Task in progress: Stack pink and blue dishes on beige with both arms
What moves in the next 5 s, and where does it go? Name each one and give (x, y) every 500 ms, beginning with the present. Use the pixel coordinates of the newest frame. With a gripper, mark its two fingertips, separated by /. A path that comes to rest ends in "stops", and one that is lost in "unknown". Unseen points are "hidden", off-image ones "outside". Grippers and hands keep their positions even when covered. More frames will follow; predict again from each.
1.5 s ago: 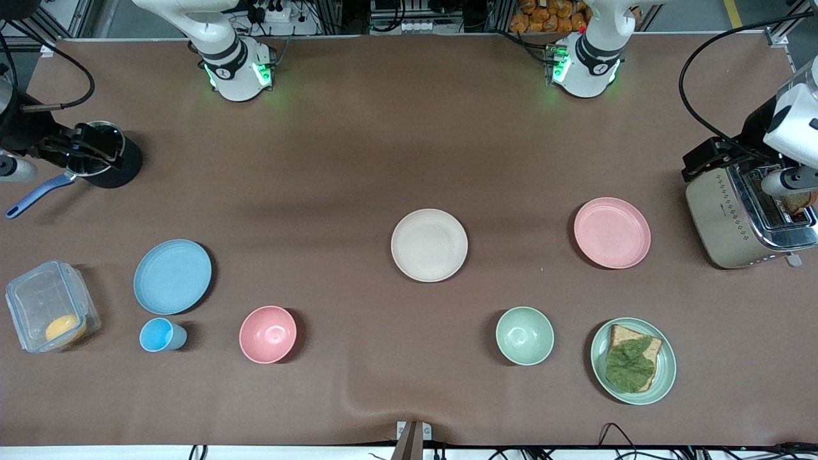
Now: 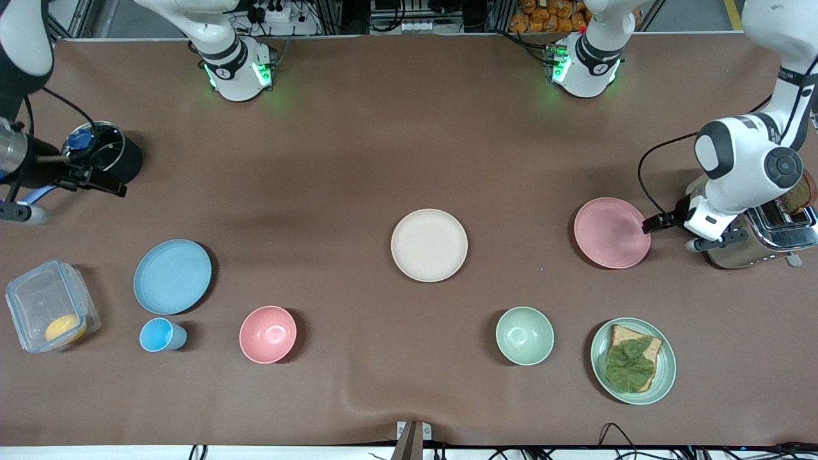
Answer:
pink plate: (612, 233) (612, 233) (612, 233) (603, 244) (560, 242) (508, 236) (465, 230) (443, 227) (434, 236) (431, 243) (430, 245)
blue plate: (173, 276) (173, 276) (173, 276) (173, 276) (173, 278) (173, 281) (170, 281) (163, 276) (171, 265) (192, 259) (220, 257)
robot's left gripper: (646, 232)/(677, 225) (646, 235)/(676, 229) (645, 235)/(662, 232) (638, 239)/(639, 239) (609, 242)/(610, 241) (549, 228)/(551, 228) (497, 220)/(498, 220) (474, 218)/(476, 218) (469, 228)/(471, 228) (465, 235)/(466, 235) (460, 244)/(470, 241)
robot's right gripper: (79, 187)/(124, 192) (97, 232)/(135, 238) (98, 260)/(132, 263) (119, 276)/(151, 277) (125, 281)/(156, 282) (139, 284)/(146, 284) (137, 287)/(139, 287) (121, 277)/(123, 277) (126, 263)/(128, 262) (154, 259)/(156, 259) (173, 254)/(175, 254)

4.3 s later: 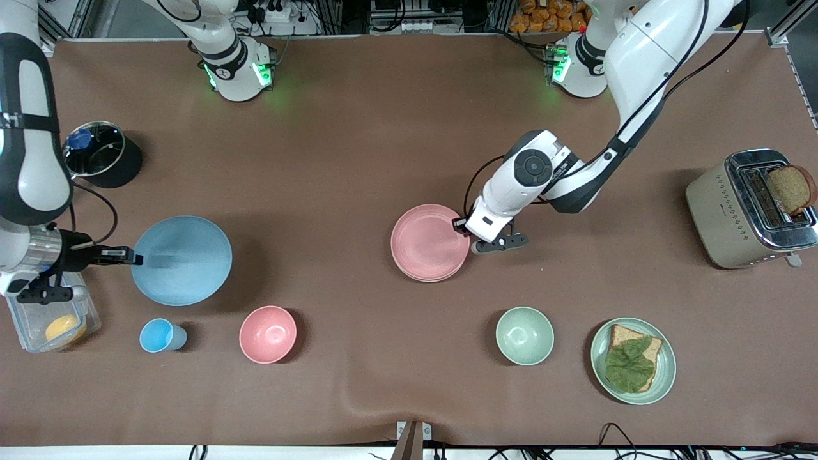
blue plate: (182, 261) (210, 257) (235, 258) (339, 242) (400, 247) (417, 251) (425, 251) (429, 248) stops
robot's left gripper: (464, 234)/(466, 234) (465, 238)/(467, 237) (473, 256)/(499, 249) (587, 253)/(629, 236) (665, 221)/(713, 205) (722, 177)/(776, 166) (713, 175)/(768, 165) (713, 177)/(767, 168) (713, 179)/(766, 169) (712, 181)/(765, 171) (708, 182)/(760, 172)
robot's right gripper: (139, 261)/(141, 261) (169, 255)/(171, 255) (189, 253)/(191, 253) (298, 235)/(301, 236) (364, 230)/(366, 231) (385, 234)/(387, 235) (394, 229)/(396, 230) (378, 225)/(395, 235) (263, 251)/(295, 263) (188, 240)/(223, 245) (130, 214)/(171, 210)

